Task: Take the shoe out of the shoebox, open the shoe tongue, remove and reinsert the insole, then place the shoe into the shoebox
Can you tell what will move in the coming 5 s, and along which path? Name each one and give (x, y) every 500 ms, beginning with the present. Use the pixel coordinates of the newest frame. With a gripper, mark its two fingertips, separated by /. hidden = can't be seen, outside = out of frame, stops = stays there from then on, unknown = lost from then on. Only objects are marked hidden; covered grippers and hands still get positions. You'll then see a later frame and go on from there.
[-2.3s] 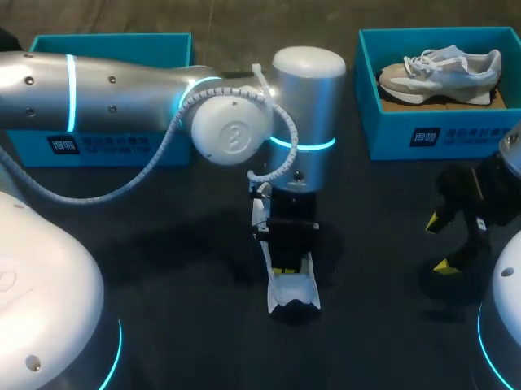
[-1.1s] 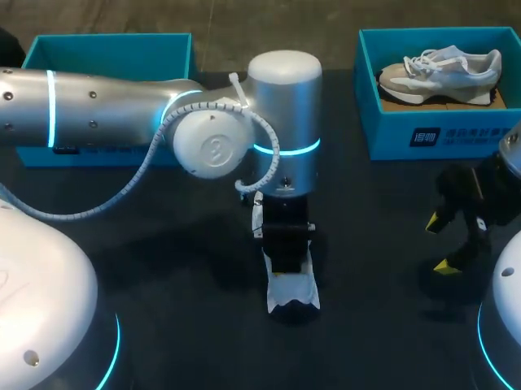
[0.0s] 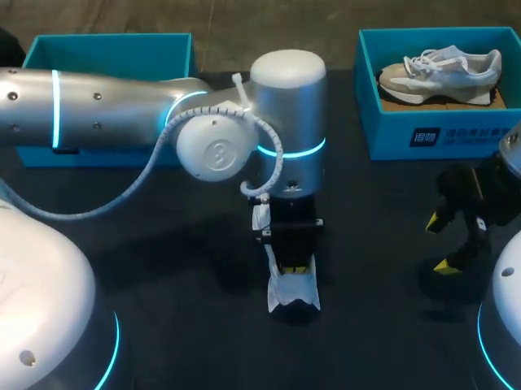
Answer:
robot's left gripper: (295, 276)/(294, 276) (294, 280)/(293, 280) (296, 273)/(295, 273) (289, 250)/(288, 250) (295, 247)/(284, 248) (309, 242)/(268, 246) (308, 229)/(264, 235) (307, 214)/(264, 220) (300, 187)/(256, 195) (286, 165)/(259, 170) (286, 184)/(272, 187)

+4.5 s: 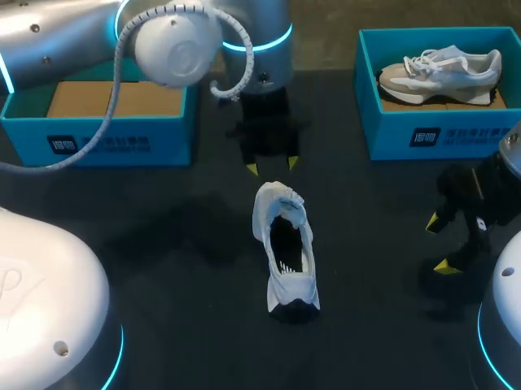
robot's left gripper: (286, 165)/(259, 170) (286, 184)/(272, 187) (287, 206)/(276, 209) (287, 215)/(276, 218) (291, 213)/(280, 216) (300, 225)/(288, 227) (294, 217)/(283, 219) (298, 231)/(287, 232) (295, 212)/(282, 215) (302, 199)/(261, 216) (307, 196)/(265, 218)

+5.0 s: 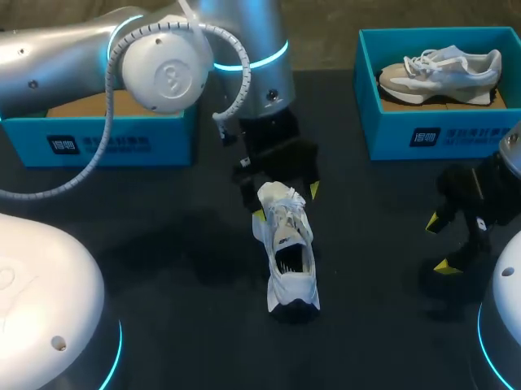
robot's left gripper: (307, 196)/(265, 218) (295, 208)/(268, 244) (282, 205)/(277, 250) (285, 223)/(290, 270) (286, 239)/(292, 285) (289, 245)/(295, 290) (286, 256)/(292, 299) (292, 263)/(299, 304) (295, 273)/(301, 314) (293, 282)/(300, 323) (295, 282)/(301, 317)

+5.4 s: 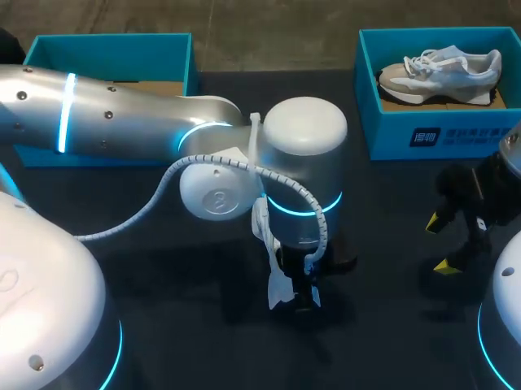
white sneaker with black N logo: (286, 249) (286, 229) (262, 186) (238, 132) (232, 110) (200, 86) (150, 60) (110, 39) (104, 33) (73, 20) (69, 24)
robot's left gripper: (299, 292)/(302, 308) (298, 287)/(299, 294) (270, 238)/(271, 244) (243, 181)/(244, 187) (238, 154)/(239, 160) (220, 123)/(220, 128) (147, 83)/(145, 88) (103, 70)/(102, 74) (87, 59)/(86, 63) (57, 46)/(55, 50) (48, 53)/(46, 57)

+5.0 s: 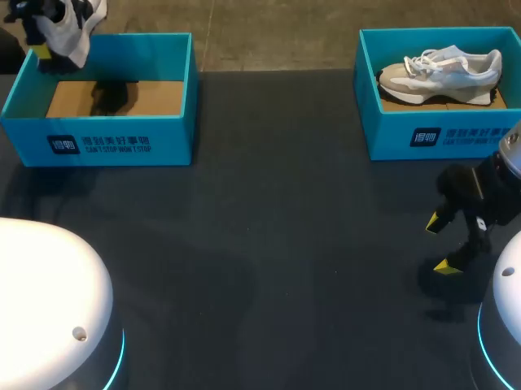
white sneaker with black N logo: (69, 24) (72, 26) (75, 26) (79, 33) (84, 41) (84, 48) (94, 60) (99, 72) (104, 82) (107, 89) (105, 97)
robot's left gripper: (48, 54)/(45, 58) (35, 56)/(30, 59) (25, 53)/(19, 56) (13, 50)/(6, 52) (20, 53)/(12, 54) (9, 50)/(1, 50) (25, 65)/(18, 65) (33, 78)/(26, 78) (41, 86)/(34, 86) (43, 89)/(36, 89) (40, 99)/(34, 98)

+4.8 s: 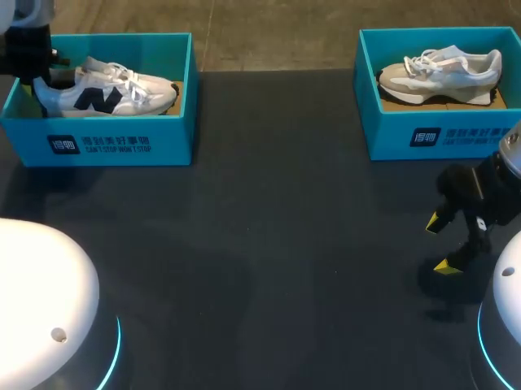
white sneaker with black N logo: (105, 93) (104, 101) (105, 109) (108, 115) (110, 119) stops
robot's left gripper: (40, 94)/(33, 93) (37, 102)/(31, 101) (40, 109)/(33, 107) (44, 114)/(38, 113) (48, 120)/(42, 118) (55, 120)/(39, 117) (66, 107)/(36, 104) (62, 87)/(22, 85) (46, 75)/(3, 77) (36, 72)/outside (36, 73)/outside
robot's right gripper: (439, 271)/(431, 234) (439, 271)/(431, 234) (439, 271)/(431, 234) (439, 271)/(431, 234) (439, 271)/(431, 234) (439, 271)/(431, 234) (439, 271)/(431, 234) (439, 271)/(431, 234) (439, 271)/(431, 234) (439, 271)/(431, 234) (449, 229)/(455, 198)

